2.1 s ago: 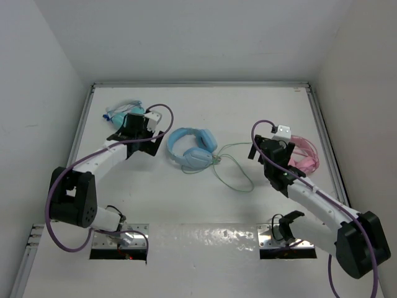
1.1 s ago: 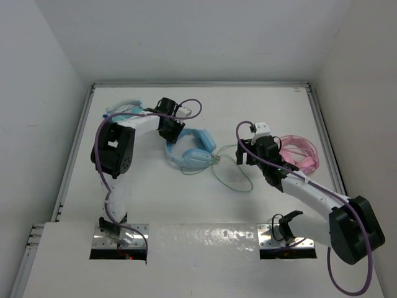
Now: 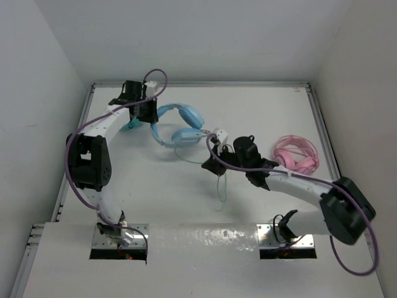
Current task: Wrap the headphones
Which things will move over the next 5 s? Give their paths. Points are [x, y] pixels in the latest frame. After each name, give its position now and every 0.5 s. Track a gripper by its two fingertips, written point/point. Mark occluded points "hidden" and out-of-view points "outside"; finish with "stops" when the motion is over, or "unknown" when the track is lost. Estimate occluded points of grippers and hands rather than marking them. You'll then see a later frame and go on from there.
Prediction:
light blue headphones with green cable: [178, 126] [192, 133] [202, 150] [199, 159] [195, 154] [195, 143] [181, 108] [168, 107] [165, 100] [162, 92] [161, 88]
robot's left gripper: [157, 120]/[159, 120] [173, 125]/[175, 125] [181, 139]/[183, 140] [185, 142]/[186, 144] [177, 133]/[179, 135] [186, 112]/[188, 115] [164, 84]/[166, 85] [155, 94]/[157, 93] [150, 89]/[152, 89] [142, 69]/[145, 70] [142, 68]/[145, 69]
robot's right gripper: [201, 166]/[201, 165] [171, 73]/[172, 72] [206, 10]/[206, 10] [246, 19]/[246, 19] [282, 39]/[283, 39] [265, 68]/[266, 68] [217, 132]/[217, 132] [186, 158]/[187, 157] [177, 159]/[192, 144] [183, 176]/[194, 157] [187, 203]/[185, 183]

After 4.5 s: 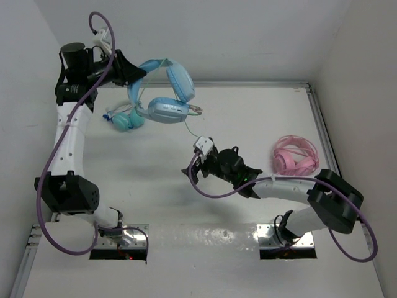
light blue headphones with green cable: [163, 92] [162, 89] [161, 86] [160, 84] [159, 84] [160, 84] [160, 84] [160, 83] [160, 95] [159, 114] [159, 109]
robot's left gripper: [143, 71]/[146, 72] [142, 69]/[145, 69] [141, 67]/[143, 67] [140, 66]/[143, 66] [139, 65]/[142, 66] [139, 65]/[141, 65] [139, 68]/[141, 68] [139, 68]/[141, 68] [138, 78]/[141, 77] [144, 108]/[147, 108] [143, 95]/[146, 95]
robot's right gripper: [182, 169]/[196, 150] [186, 200]/[185, 181] [185, 146]/[198, 144] [174, 198]/[177, 183] [190, 173]/[201, 160] [201, 162]/[207, 157] [198, 166]/[203, 161] [201, 167]/[202, 167] [136, 188]/[136, 187] [138, 95]/[139, 94] [147, 123]/[147, 122]

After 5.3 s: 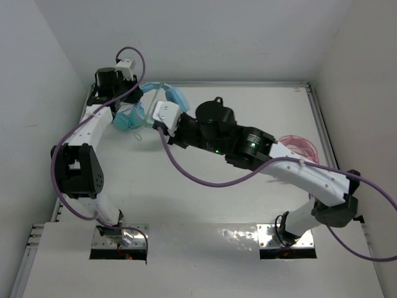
light blue headphones with green cable: [161, 107] [163, 110] [162, 120] [165, 129] [174, 130] [178, 118] [179, 108] [181, 123] [185, 130] [190, 133] [190, 136]
robot's left gripper: [140, 92]/[143, 93] [141, 93]/[144, 94] [138, 100]/[141, 102] [145, 107]/[148, 109] [156, 108]/[159, 110] [166, 93]/[168, 94] [160, 91]/[162, 91] [166, 103]/[169, 105] [164, 105]/[167, 107] [172, 109]/[174, 112] [177, 107]/[180, 110]
robot's right gripper: [159, 127]/[159, 125] [185, 109]/[186, 108] [232, 59]/[233, 58] [242, 59]/[243, 59] [228, 71]/[229, 70] [200, 133]/[201, 132] [197, 154]/[198, 154] [251, 100]/[252, 100] [277, 87]/[278, 87] [262, 64]/[263, 64] [247, 77]/[248, 77]

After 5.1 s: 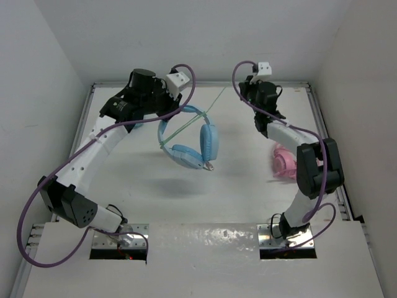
light blue headphones with green cable: [190, 137] [196, 124] [194, 116] [196, 116] [195, 132] [192, 135] [161, 138] [132, 150] [128, 154] [126, 165] [126, 165]
robot's left gripper: [179, 108]/[181, 111] [183, 100]/[185, 102] [173, 99]/[176, 99] [174, 100]/[177, 100] [173, 120]/[176, 121] [173, 125]/[176, 126] [144, 123]/[147, 124] [108, 147]/[110, 148] [97, 153]/[100, 154] [98, 172]/[108, 175] [91, 166]/[105, 169]
robot's right gripper: [241, 83]/[242, 83] [219, 136]/[219, 136] [213, 158]/[214, 158] [181, 157]/[182, 156] [175, 158]/[176, 157] [184, 148]/[185, 147] [156, 146]/[156, 146] [127, 161]/[127, 160] [116, 164]/[117, 163] [116, 146]/[120, 135] [127, 147]/[135, 132]

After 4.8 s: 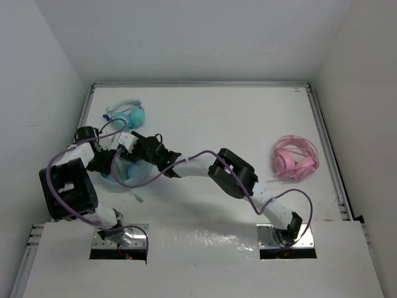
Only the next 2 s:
robot's left gripper: [93, 171]/[107, 174] [89, 162]/[105, 166] [63, 150]/[88, 148] [62, 151]/[86, 145] [65, 153]/[89, 146]
robot's right gripper: [123, 149]/[129, 137] [128, 138]/[141, 114] [233, 122]/[256, 120] [267, 128]/[289, 136] [265, 130]/[287, 137]

